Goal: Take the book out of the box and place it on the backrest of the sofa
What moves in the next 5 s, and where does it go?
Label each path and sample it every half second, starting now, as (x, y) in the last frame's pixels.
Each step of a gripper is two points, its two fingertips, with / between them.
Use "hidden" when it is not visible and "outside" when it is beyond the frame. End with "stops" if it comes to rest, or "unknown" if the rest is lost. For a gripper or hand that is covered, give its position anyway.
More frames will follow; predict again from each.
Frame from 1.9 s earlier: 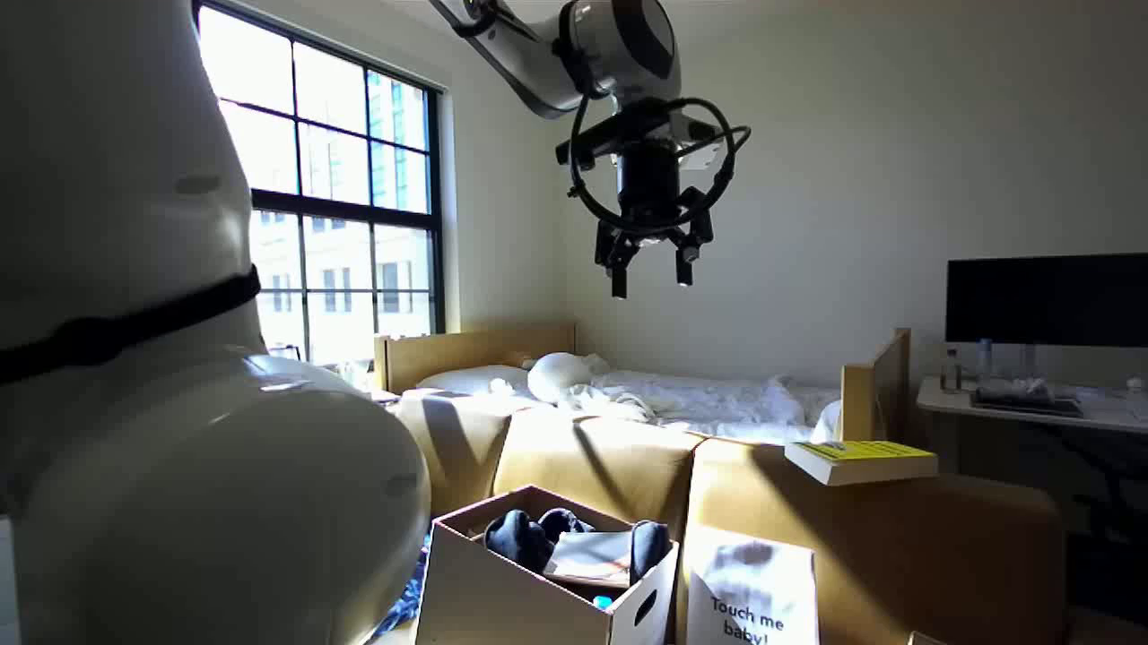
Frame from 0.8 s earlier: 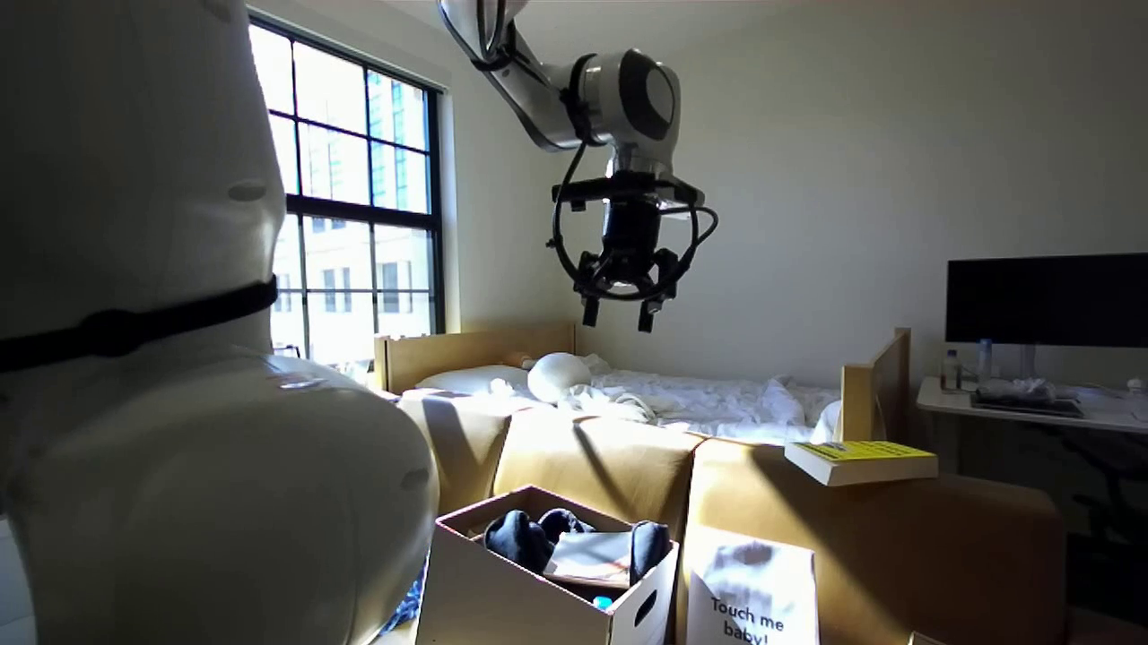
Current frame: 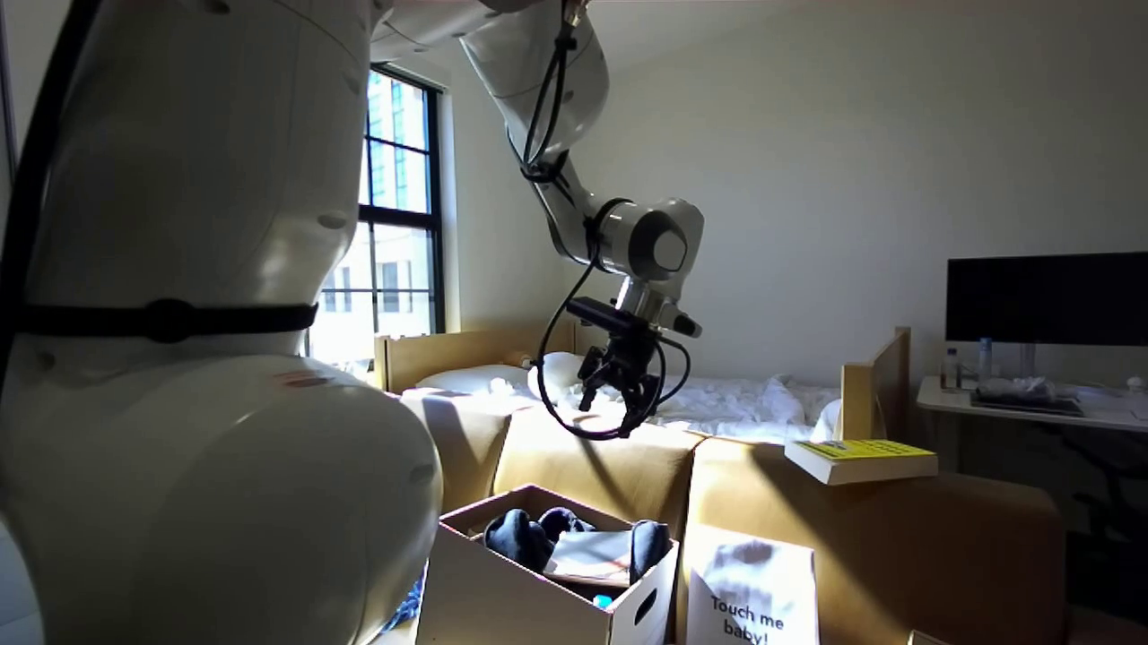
gripper: (621, 439)/(586, 415) (614, 459)/(583, 434) (619, 522)/(596, 491) (621, 541)/(599, 519) (635, 545)/(612, 530) (624, 525)/(594, 525) (636, 508)/(603, 515) (652, 482)/(615, 495) (671, 481)/(629, 493) (671, 488)/(628, 499) (680, 535)/(634, 542)

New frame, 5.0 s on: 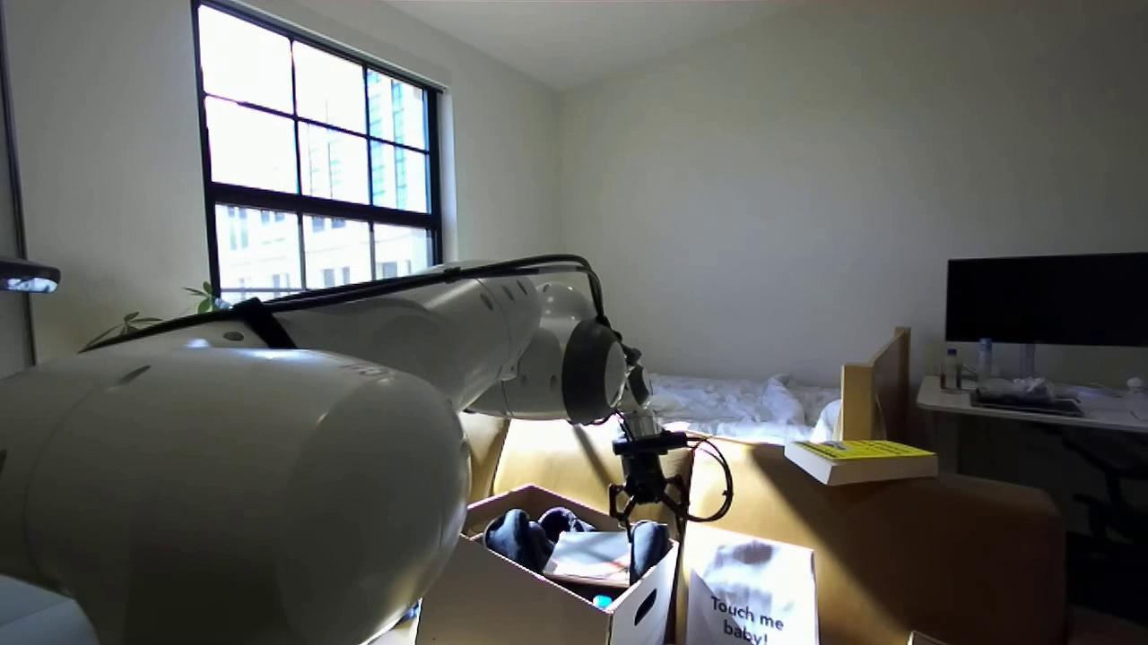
gripper: (680, 535)/(634, 542) (634, 498)/(594, 513) (656, 500)/(622, 510) (641, 549)/(609, 553) (628, 533)/(593, 538) (629, 529)/(594, 534) (637, 525)/(601, 530) (647, 558)/(607, 558) (641, 572)/(606, 564) (622, 582)/(591, 566) (616, 561)/(582, 548)

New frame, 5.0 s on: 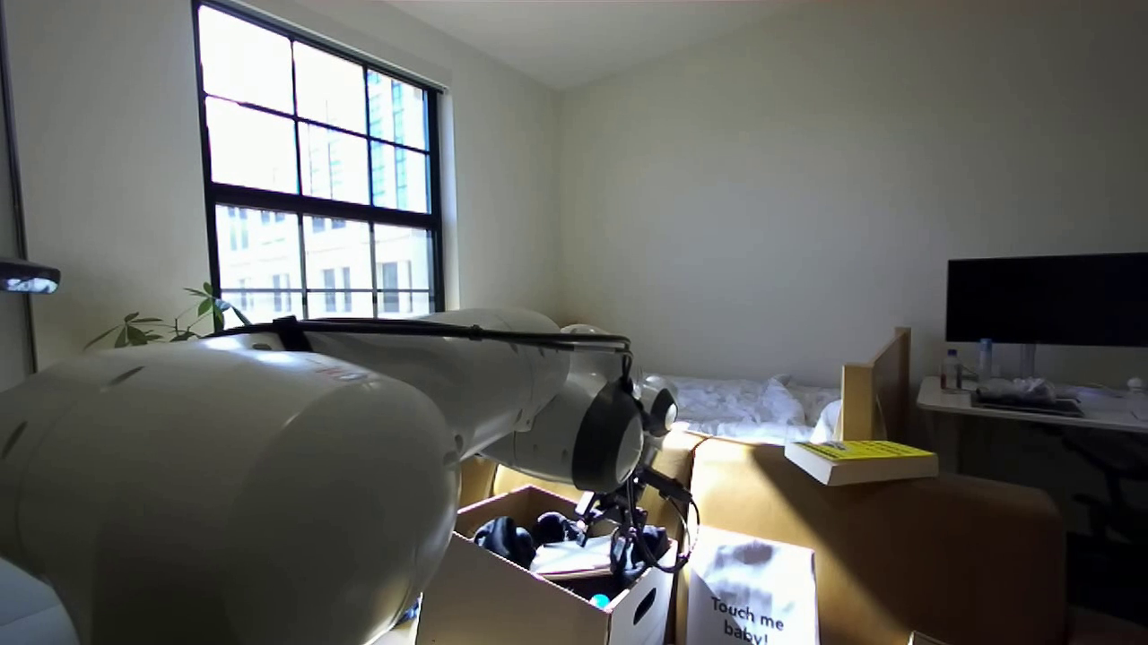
thin white and orange book: (574, 559) (572, 560) (570, 562) (566, 563) (561, 563) (560, 555) (560, 540) (566, 520) (572, 501) (597, 484) (639, 483)
gripper: (616, 561)/(582, 548) (622, 557)/(585, 545) (605, 570)/(569, 552) (607, 574)/(570, 553) (592, 579)/(559, 556) (580, 576)/(563, 564) (568, 565)/(564, 561) (558, 544)/(554, 540) (577, 510)/(572, 506) (602, 478)/(597, 476) (650, 474)/(645, 471)

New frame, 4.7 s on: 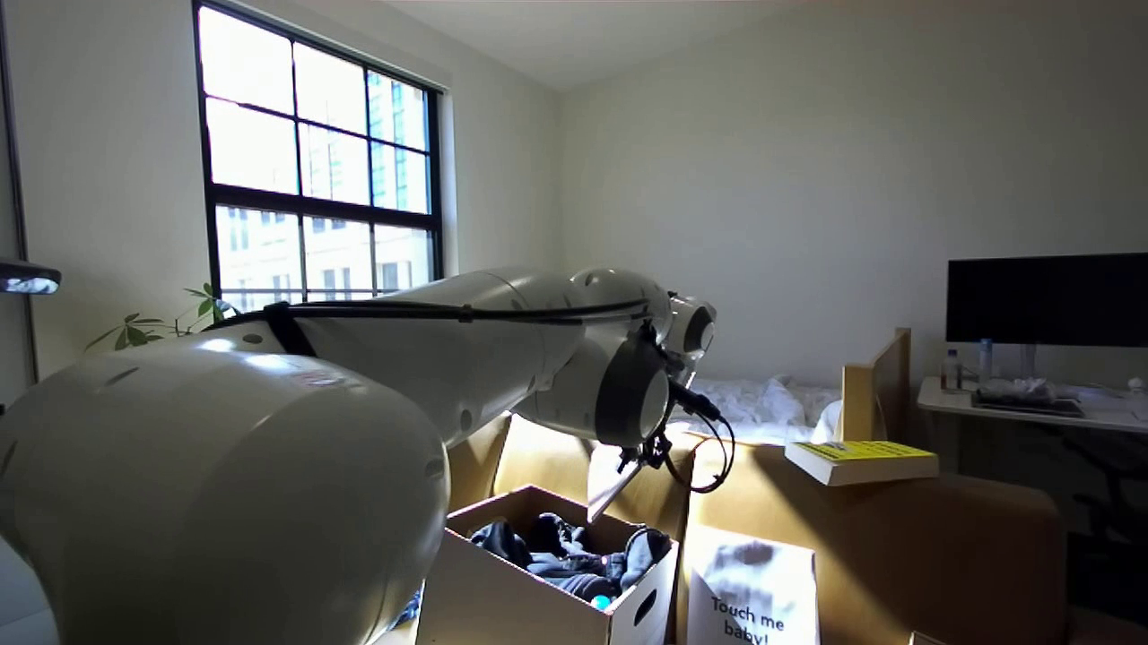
thin white and orange book: (615, 477) (660, 488) (705, 500) (723, 516) (723, 512) (721, 530) (723, 535) (720, 481) (748, 422) (788, 399) (818, 399)
gripper: (623, 475)/(618, 473) (672, 480)/(667, 476) (708, 511)/(703, 506) (743, 522)/(738, 519) (749, 518)/(744, 515) (748, 535)/(742, 534) (744, 538)/(738, 537) (739, 484)/(733, 485) (757, 424)/(751, 425) (790, 403)/(783, 402) (849, 387)/(842, 385)

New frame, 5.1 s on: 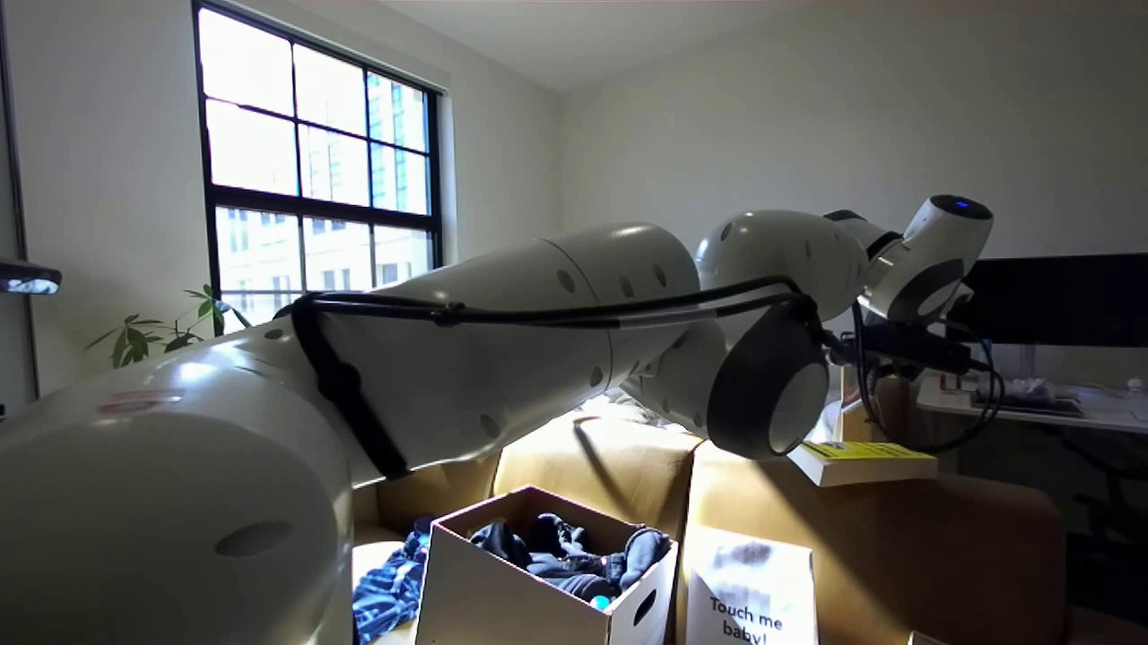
gripper: (868, 383)/(861, 381) (881, 356)/(874, 355) (850, 387)/(844, 384) (852, 391)/(846, 386) (819, 377)/(815, 373) (817, 391)/(813, 386) (816, 394)/(813, 389) (824, 400)/(821, 395) (827, 410)/(826, 404) (846, 421)/(845, 414) (849, 431)/(848, 425)

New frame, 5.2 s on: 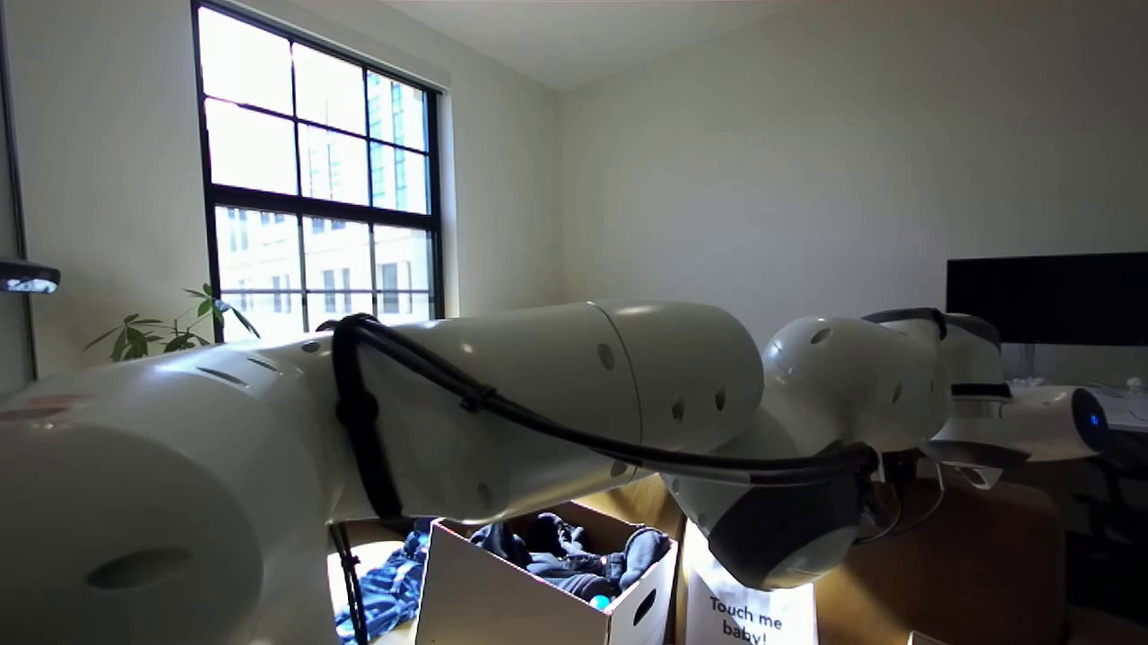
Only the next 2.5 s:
gripper: (848, 440)/(847, 434) (850, 453)/(849, 446) (838, 466)/(832, 440) (866, 478)/(853, 429) (958, 495)/(943, 439) (1040, 495)/(1005, 441)

